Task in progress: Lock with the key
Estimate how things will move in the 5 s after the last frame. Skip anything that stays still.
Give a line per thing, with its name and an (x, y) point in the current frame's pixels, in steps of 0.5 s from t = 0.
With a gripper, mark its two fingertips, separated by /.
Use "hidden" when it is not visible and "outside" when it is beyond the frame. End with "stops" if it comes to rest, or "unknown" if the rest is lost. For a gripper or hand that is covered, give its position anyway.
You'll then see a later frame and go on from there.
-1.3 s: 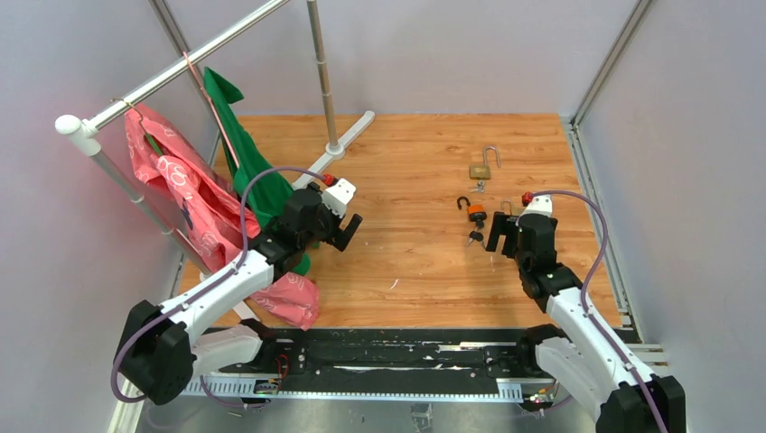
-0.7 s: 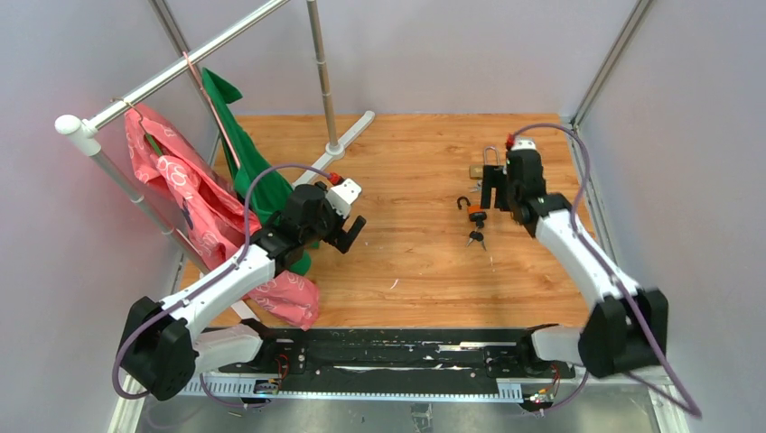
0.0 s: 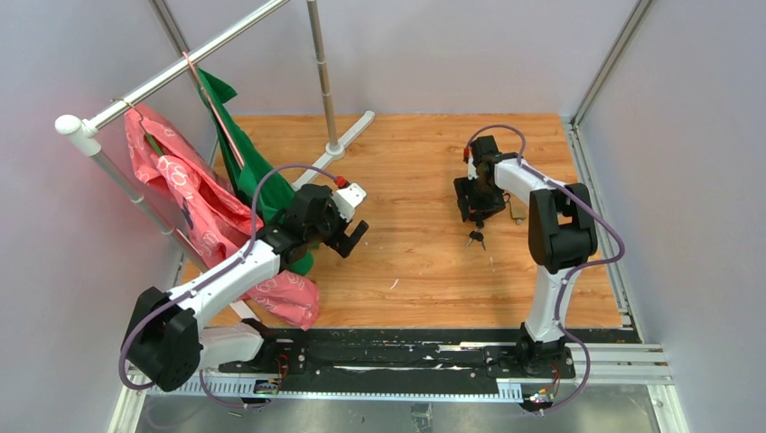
orange padlock: hidden hidden hidden (376, 243) (371, 247) (365, 251) (359, 255) (355, 247) (356, 245) (356, 248) (355, 253)
black-headed keys: (476, 234) (448, 246) (420, 258) (395, 269) (391, 270) (387, 270) (383, 271) (367, 264) (368, 263) (367, 268) (371, 272)
robot's left gripper: (334, 215)/(358, 238) (334, 217)/(358, 240) (344, 190)/(360, 215) (334, 217)/(340, 247) (344, 234)/(346, 262) (341, 248)/(341, 248) (340, 254)/(340, 256) (340, 242)/(340, 242) (345, 241)/(345, 241) stops
robot's right gripper: (465, 219)/(487, 216) (470, 217)/(482, 214) (421, 214)/(432, 204) (380, 257)/(384, 242) (365, 266)/(367, 249) (363, 266)/(364, 248) (362, 269)/(363, 251) (366, 274)/(367, 236) (359, 260)/(364, 226) (357, 257)/(357, 249) (356, 265)/(355, 256)

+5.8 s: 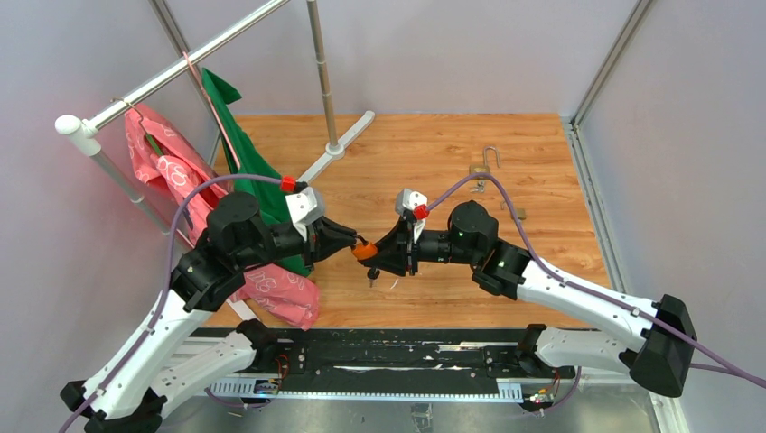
orange padlock: (364, 249) (373, 246) (378, 246) (370, 254) (367, 271) (370, 263) (381, 248) stops
black-headed keys: (373, 274) (384, 269) (389, 269) (381, 270) hidden hidden (386, 262) (387, 260) (390, 267) stops
robot's left gripper: (359, 240)/(359, 240) (370, 239)/(370, 239) (375, 242)/(375, 242) (368, 249)/(368, 249) (366, 270)/(366, 270) (364, 257)/(372, 285) (337, 233)/(351, 272) (357, 237)/(365, 269) (368, 232)/(375, 253) (379, 248)/(381, 254) (381, 253)/(381, 254)
robot's right gripper: (363, 258)/(365, 250) (372, 253)/(375, 245) (376, 253)/(379, 245) (370, 260)/(373, 252) (369, 278)/(371, 271) (368, 267)/(370, 260) (378, 253)/(380, 244) (380, 251)/(381, 241) (378, 254)/(379, 244) stops

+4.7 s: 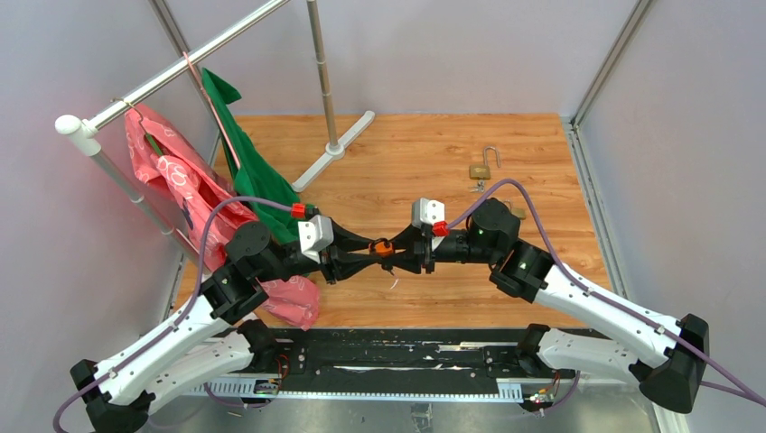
orange padlock: (382, 248) (384, 250) (381, 259) (381, 262) (384, 239) (388, 214) (382, 197) (378, 191) (375, 194) (374, 209) (374, 258)
black-headed keys: (388, 267) (384, 268) (376, 274) (379, 276) (381, 258) (383, 238) (369, 219) (362, 212) (359, 215) (357, 221) hidden
robot's left gripper: (380, 245)/(382, 257) (381, 252)/(381, 253) (377, 262)/(377, 263) (377, 262)/(377, 263) (369, 241)/(379, 273) (366, 212)/(384, 255) (357, 183)/(385, 221) (365, 176)/(388, 204) (374, 184)/(385, 199) (373, 200)/(383, 218) (373, 261)/(374, 281)
robot's right gripper: (378, 257)/(379, 247) (378, 260)/(379, 246) (390, 255)/(392, 225) (379, 255)/(379, 254) (386, 241)/(386, 241) (388, 197)/(388, 197) (383, 178)/(383, 178) (381, 172)/(381, 172) (380, 172)/(380, 172) (374, 199)/(402, 175) (418, 272)/(418, 226)

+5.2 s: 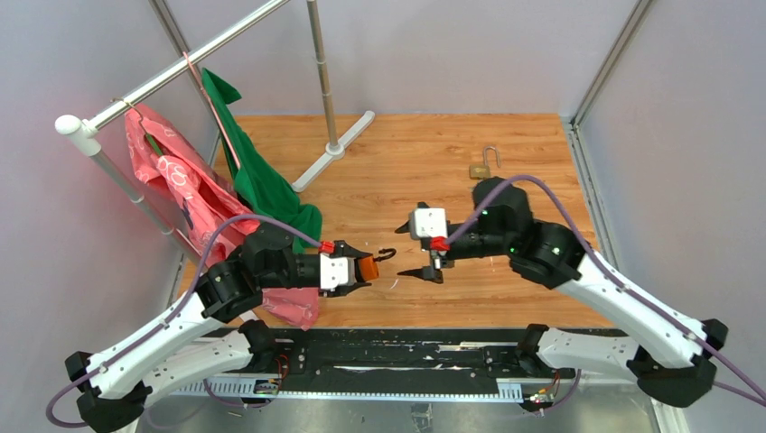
orange padlock: (372, 264) (363, 261) (364, 260) (364, 260) (363, 259) (359, 251) (355, 243) (352, 235) (351, 232) stops
robot's left gripper: (371, 261)/(372, 282) (363, 257)/(365, 278) (363, 256)/(366, 277) (363, 256)/(366, 277) (363, 254)/(366, 275) (356, 236)/(361, 255) (352, 225)/(359, 244) (351, 223)/(358, 241) stops
robot's right gripper: (398, 272)/(395, 233) (392, 275)/(387, 237) (393, 272)/(388, 235) (391, 270)/(386, 239) (379, 251)/(378, 246) (369, 236)/(369, 236) (364, 231)/(364, 231) (360, 229)/(360, 229) stops

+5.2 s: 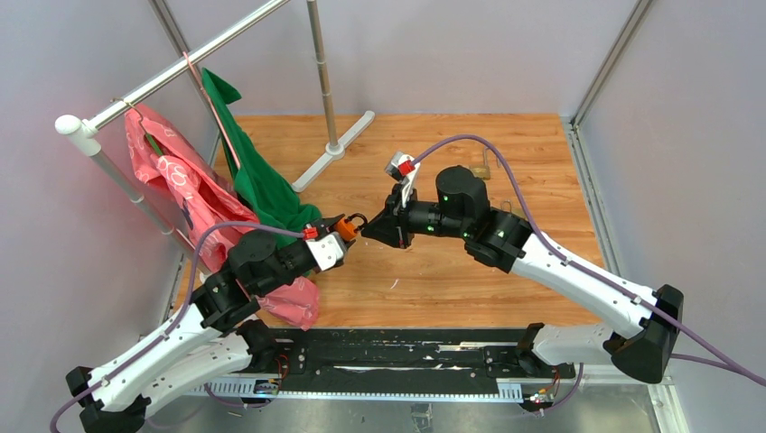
orange padlock: (349, 226) (346, 226) (346, 226) (346, 226) (346, 225) (346, 223) (345, 225) (349, 236) (364, 257) stops
robot's left gripper: (345, 219)/(355, 237) (341, 219)/(351, 236) (340, 219)/(351, 236) (341, 219)/(351, 235) (341, 219)/(351, 235) (341, 217)/(352, 233) (341, 216)/(352, 233) (342, 217)/(361, 250) (359, 249)/(365, 270) (367, 256)/(371, 273) (369, 261)/(371, 268)
robot's right gripper: (361, 231)/(363, 228) (358, 236)/(369, 215) (362, 235)/(378, 209) (361, 234)/(377, 208) (360, 235)/(376, 210) (351, 230)/(363, 210) (345, 227)/(347, 225) (354, 239)/(355, 238) (371, 257)/(371, 256) stops

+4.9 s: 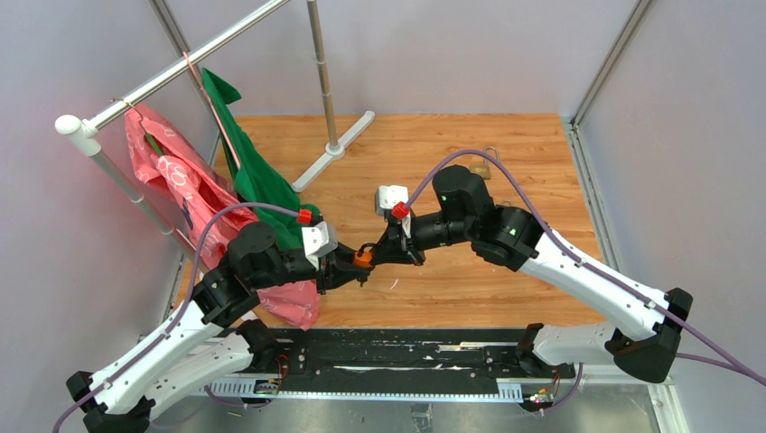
black-headed keys: (361, 279) (357, 277) (355, 275) (354, 275) (352, 276) (352, 278) (355, 279) (356, 280) (354, 282) (352, 281) (342, 284)
robot's left gripper: (369, 261)/(371, 268) (365, 258)/(367, 265) (363, 258)/(365, 264) (363, 258)/(365, 264) (361, 258)/(363, 264) (362, 261)/(364, 268) (363, 264)/(365, 271) (363, 265)/(365, 272) (363, 266)/(365, 273) (361, 264)/(362, 271) (353, 267)/(355, 273)
robot's right gripper: (369, 257)/(369, 256) (378, 260)/(378, 226) (370, 247)/(370, 233) (369, 248)/(369, 239) (365, 247)/(365, 247) (366, 249)/(366, 249) (367, 251)/(367, 251) (365, 251)/(365, 251) (367, 257)/(367, 257) stops

